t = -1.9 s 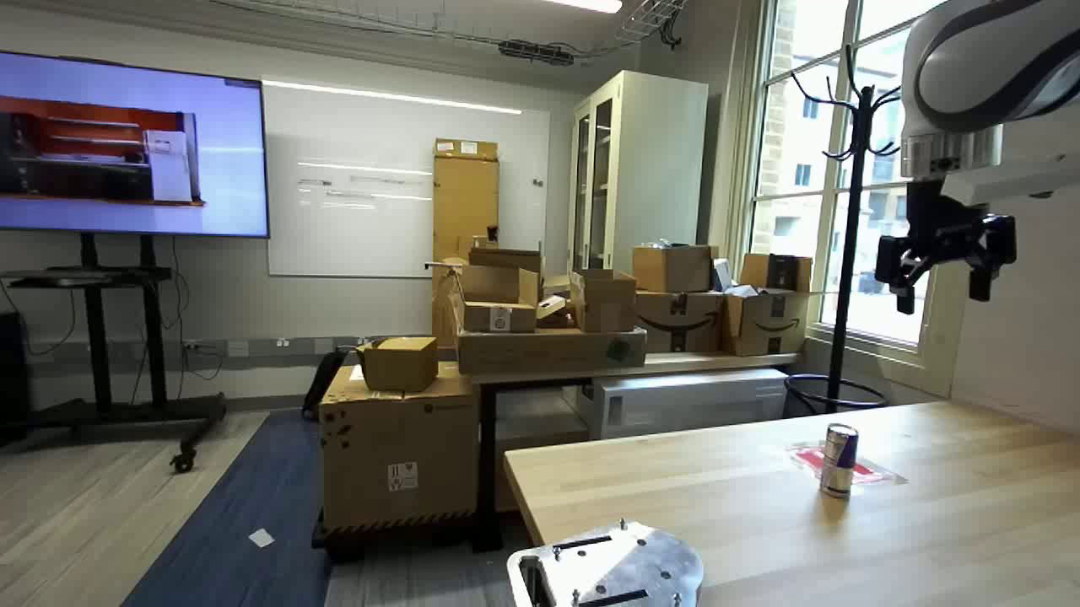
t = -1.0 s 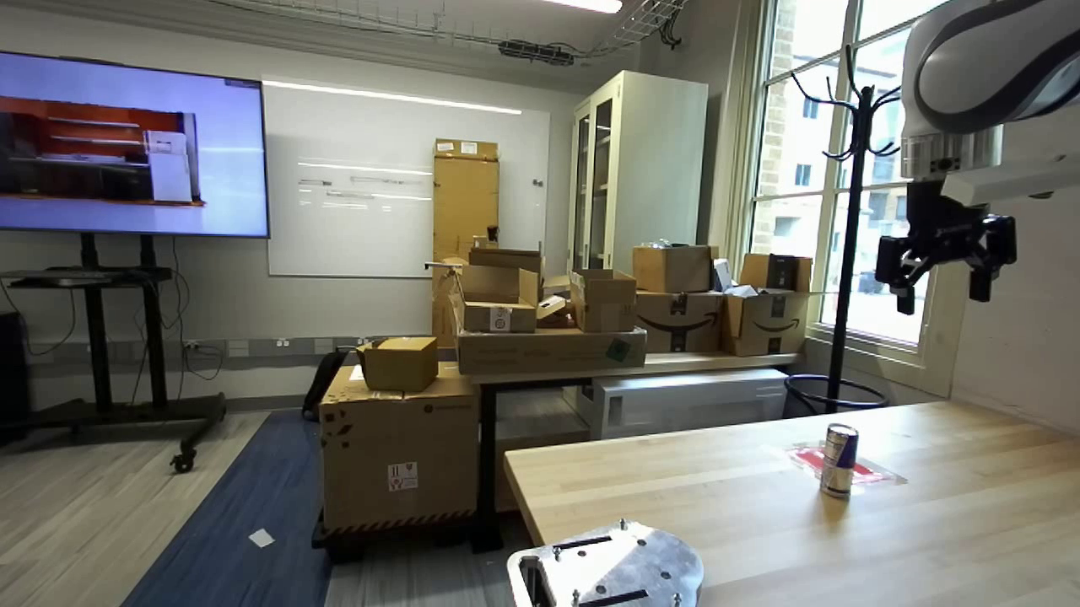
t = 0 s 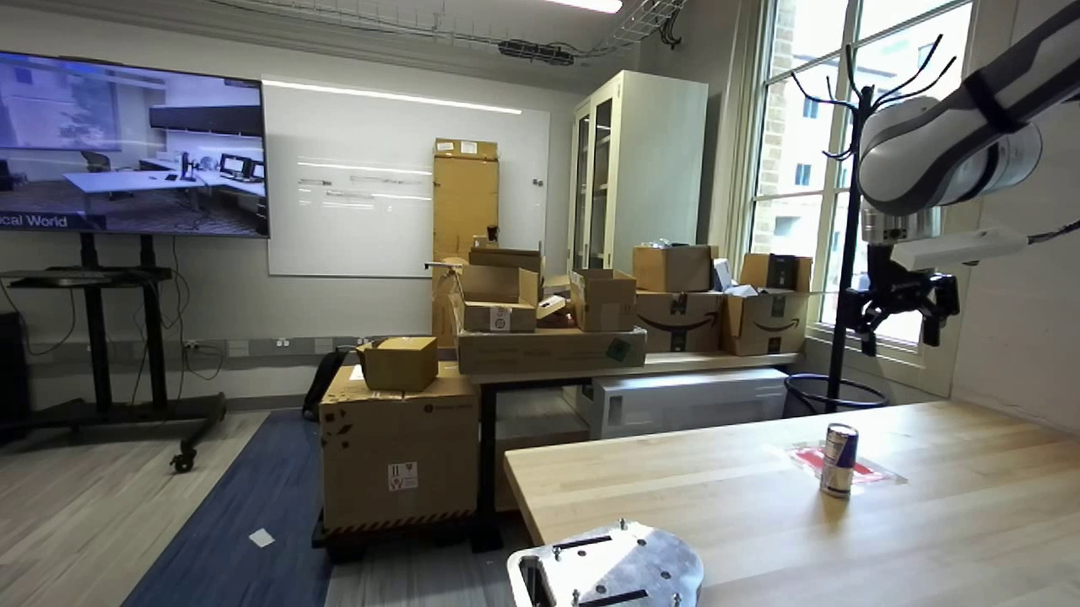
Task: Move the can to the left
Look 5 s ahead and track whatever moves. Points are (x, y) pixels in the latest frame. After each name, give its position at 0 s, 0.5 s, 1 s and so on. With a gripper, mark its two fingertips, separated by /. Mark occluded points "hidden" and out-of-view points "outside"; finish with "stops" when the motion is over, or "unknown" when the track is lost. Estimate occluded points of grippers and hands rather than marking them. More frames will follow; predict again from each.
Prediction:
blue and silver drink can: (839, 460) (839, 460) (839, 460) (839, 460) (839, 460) (839, 460) (839, 460) (839, 460) (835, 450) (829, 435) (808, 417)
gripper: (926, 345)/(872, 355) (905, 370)/(856, 374) (885, 386)/(840, 389) (878, 395)/(835, 400) (875, 409)/(833, 413) (873, 421)/(831, 425) (867, 430)/(826, 433) (864, 439)/(823, 442) (861, 450)/(826, 453) (854, 450)/(829, 452) (834, 401)/(812, 404)

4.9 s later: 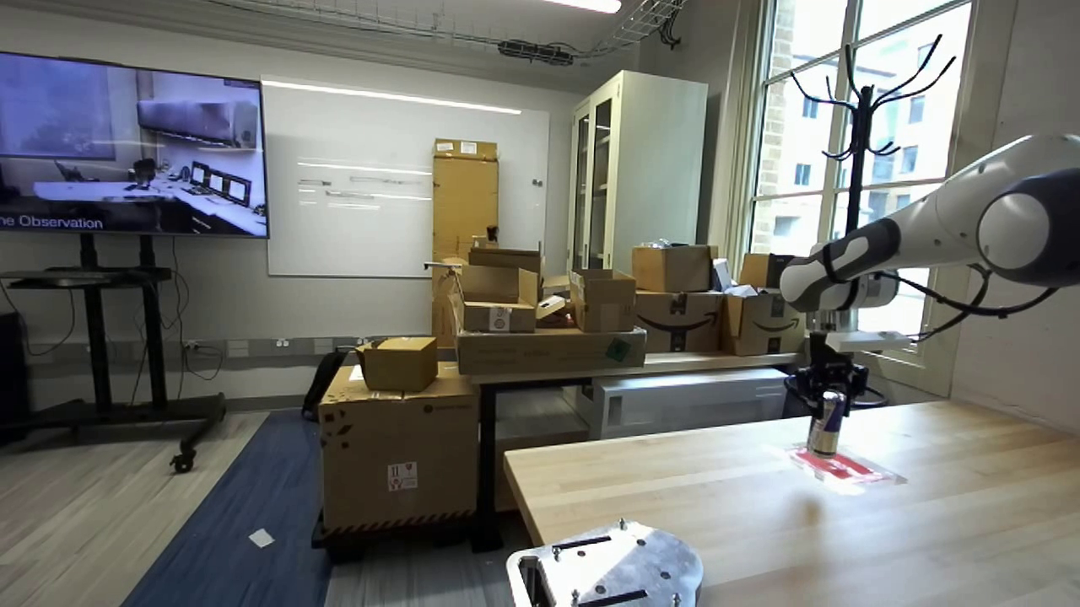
blue and silver drink can: (825, 423) (762, 401) (710, 394) (683, 414) (668, 439) (661, 467) (654, 499) (643, 531) stops
gripper: (844, 420)/(821, 422) (784, 373)/(764, 377) (721, 380)/(705, 388) (693, 399)/(682, 411) (678, 420)/(671, 435) (669, 444)/(662, 462) (664, 477)/(659, 499) (652, 503)/(648, 530) (650, 506)/(643, 554) (650, 462)/(635, 505) (680, 406)/(657, 441)

